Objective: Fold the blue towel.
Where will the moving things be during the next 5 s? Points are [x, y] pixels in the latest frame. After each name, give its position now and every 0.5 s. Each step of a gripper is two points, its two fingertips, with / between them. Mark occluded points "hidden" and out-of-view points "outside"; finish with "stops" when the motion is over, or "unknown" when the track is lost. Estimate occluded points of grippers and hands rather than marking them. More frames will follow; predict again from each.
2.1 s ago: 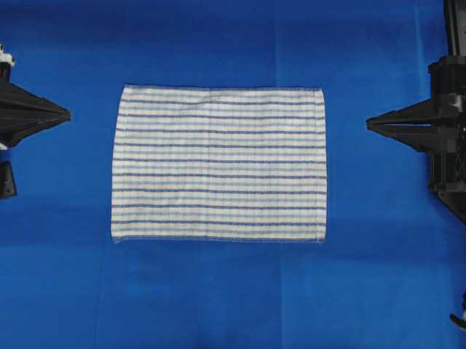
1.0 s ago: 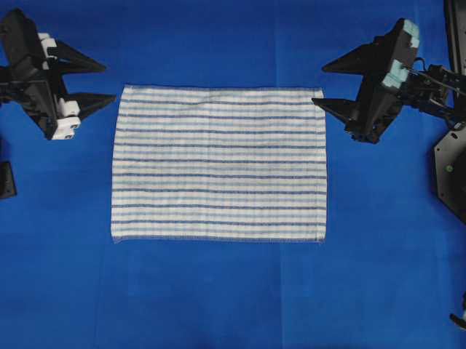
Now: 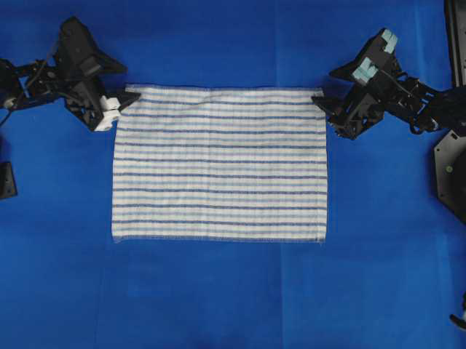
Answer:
blue and white striped towel: [219, 164] [220, 162] [220, 162] [219, 165] [219, 177] [219, 189] [218, 198] stops
robot's left gripper: [122, 70]/[138, 100] [127, 83]/[132, 91] [130, 93]/[132, 97] [124, 93]/[126, 98] [120, 117]/[121, 121] [115, 165]/[115, 170] [110, 197]/[109, 203] [114, 205]/[114, 210] [120, 192]/[116, 235] [119, 149]/[122, 187] [120, 135]/[125, 172]
robot's right gripper: [314, 98]/[334, 76] [314, 96]/[317, 93] [315, 94]/[315, 93] [313, 89]/[314, 88] [312, 114]/[313, 113] [318, 166]/[318, 164] [322, 194]/[322, 193] [320, 208]/[320, 206] [320, 235]/[321, 197] [316, 184]/[325, 147] [312, 176]/[324, 142]

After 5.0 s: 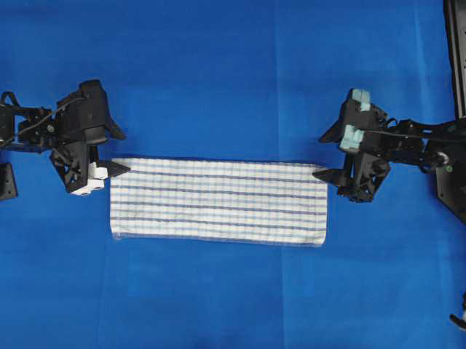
blue and white striped towel: [218, 201] [218, 201] [218, 193] [217, 191] [221, 162] [237, 149] [283, 142] [276, 137] [257, 141] [240, 139] [235, 139]
robot's left gripper: [120, 135]/[125, 172] [119, 142]/[122, 172] [116, 159]/[116, 163] [118, 154]/[118, 159] [111, 147]/[111, 152] [144, 166]/[145, 171] [238, 206]/[238, 212] [293, 228]/[294, 234] [277, 220]/[278, 225] [244, 194]/[246, 199] [229, 207]/[231, 211]
robot's right gripper: [313, 176]/[324, 141] [311, 172]/[322, 142] [316, 157]/[316, 157] [315, 153]/[315, 153] [329, 139]/[329, 138] [329, 118]/[330, 117] [342, 73]/[342, 72] [318, 47]/[319, 46] [269, 42]/[269, 41] [224, 42]/[224, 41] [213, 39]/[213, 39]

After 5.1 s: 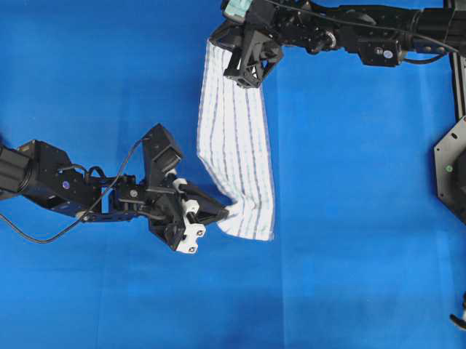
blue and white striped towel: [235, 140] [230, 142] [225, 145] [223, 142] [223, 142] [223, 142] [223, 142] [223, 141] [223, 136] [224, 138] [224, 142]
robot's left gripper: [223, 210]/[225, 213] [201, 212]/[203, 215] [192, 215]/[204, 228] [169, 212]/[192, 236] [150, 155]/[164, 188] [162, 63]/[181, 101] [169, 22]/[194, 54] [185, 31]/[209, 62] [196, 43]/[203, 52] [199, 50]/[201, 53] [195, 61]/[198, 65]
robot's right gripper: [213, 39]/[213, 39] [213, 40]/[214, 39] [211, 55]/[215, 48] [201, 68]/[219, 29] [239, 70]/[256, 28] [257, 69]/[275, 29] [252, 59]/[272, 26] [245, 67]/[264, 36] [253, 54]/[255, 50] [253, 53]/[254, 51] [257, 61]/[258, 58]

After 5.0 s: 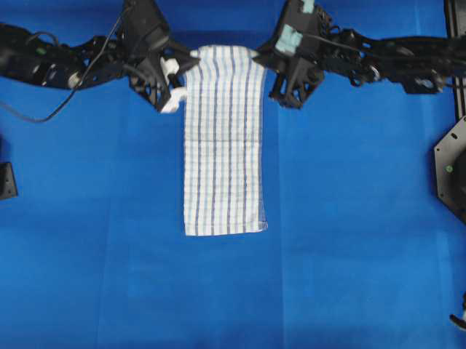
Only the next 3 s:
blue and white striped towel: [224, 141] [224, 172] [224, 183] [224, 185] [222, 185] stops
robot's left gripper: [195, 60]/[197, 64] [197, 128]/[198, 133] [196, 195]/[196, 200] [196, 205]/[196, 210] [193, 193]/[193, 219] [188, 184]/[183, 236] [157, 149]/[153, 203]
robot's right gripper: [256, 59]/[258, 57] [262, 131]/[263, 128] [262, 185]/[262, 182] [260, 198]/[260, 195] [259, 220]/[263, 175] [268, 216]/[269, 170] [312, 190]/[309, 138]

